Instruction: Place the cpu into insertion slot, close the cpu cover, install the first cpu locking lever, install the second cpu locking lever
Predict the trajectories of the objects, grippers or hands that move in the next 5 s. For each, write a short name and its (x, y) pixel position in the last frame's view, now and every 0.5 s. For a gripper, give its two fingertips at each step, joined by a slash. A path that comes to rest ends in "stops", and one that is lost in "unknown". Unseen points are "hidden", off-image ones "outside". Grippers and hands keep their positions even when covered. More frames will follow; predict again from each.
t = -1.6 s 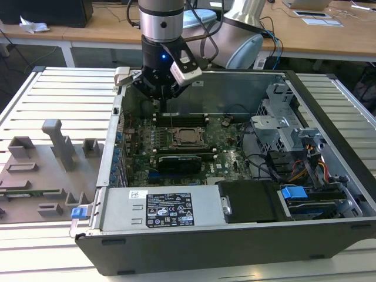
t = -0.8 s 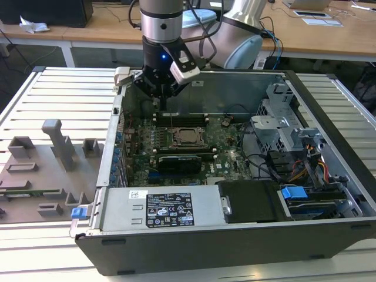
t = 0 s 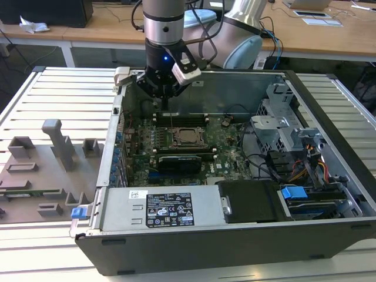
metal CPU locking lever: (172, 120) (175, 121) (178, 122) (181, 122) (184, 123) stops
gripper: (165, 109)/(165, 109) (167, 109)/(167, 109) (169, 109)/(169, 109) (173, 110)/(172, 110) (174, 110)/(174, 110) (174, 110)/(174, 110) (174, 112)/(174, 112) (174, 113)/(174, 113) (174, 115)/(174, 115) (174, 118)/(174, 118) (174, 120)/(174, 120)

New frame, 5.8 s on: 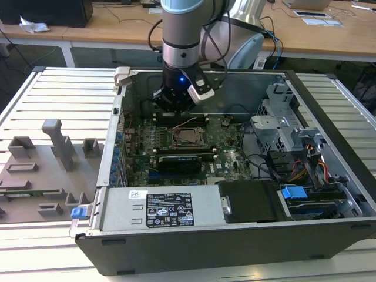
gripper: (178, 122)/(177, 122) (179, 123)/(179, 123) (181, 123)/(181, 123) (184, 124)/(184, 124) (188, 125)/(188, 125) (191, 126)/(191, 126) stops

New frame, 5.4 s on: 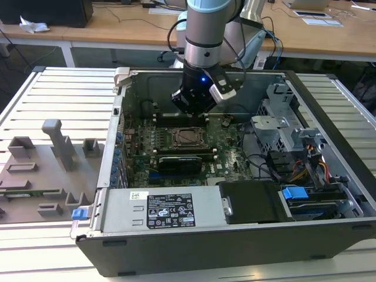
gripper: (194, 124)/(193, 124) (194, 127)/(194, 127) (195, 131)/(194, 131) (195, 128)/(195, 128) (196, 121)/(196, 121) (197, 115)/(196, 115) (197, 110)/(197, 110) (197, 110)/(197, 110) (197, 110)/(197, 110) (197, 111)/(197, 111) (198, 115)/(198, 115)

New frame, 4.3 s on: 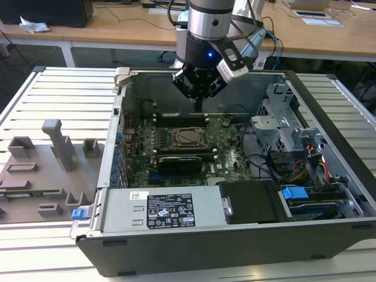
gripper: (197, 110)/(197, 110) (198, 114)/(198, 114) (198, 117)/(198, 117) (198, 121)/(198, 121) (198, 124)/(198, 124) (198, 128)/(198, 128) (198, 132)/(198, 132) (198, 136)/(198, 136) (197, 140)/(197, 140) (193, 142)/(193, 142) (183, 145)/(183, 145)

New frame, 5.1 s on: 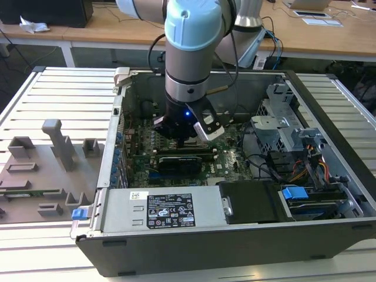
gripper: (181, 145)/(180, 146) (177, 147)/(177, 148) (174, 147)/(173, 147) (171, 148)/(171, 148) (170, 147)/(170, 147) (170, 145)/(169, 145) (169, 145)/(169, 145) (170, 136)/(169, 136) (170, 130)/(169, 130) (171, 128)/(170, 129) (176, 128)/(176, 128)

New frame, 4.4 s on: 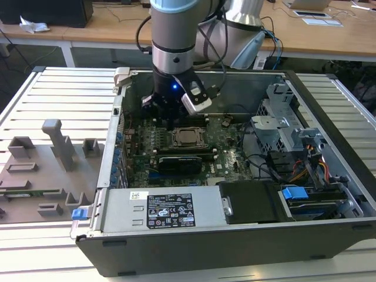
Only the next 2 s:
gripper: (170, 129)/(170, 129) (175, 128)/(174, 128) (182, 129)/(182, 129) (188, 130)/(188, 130) (189, 126)/(189, 126)

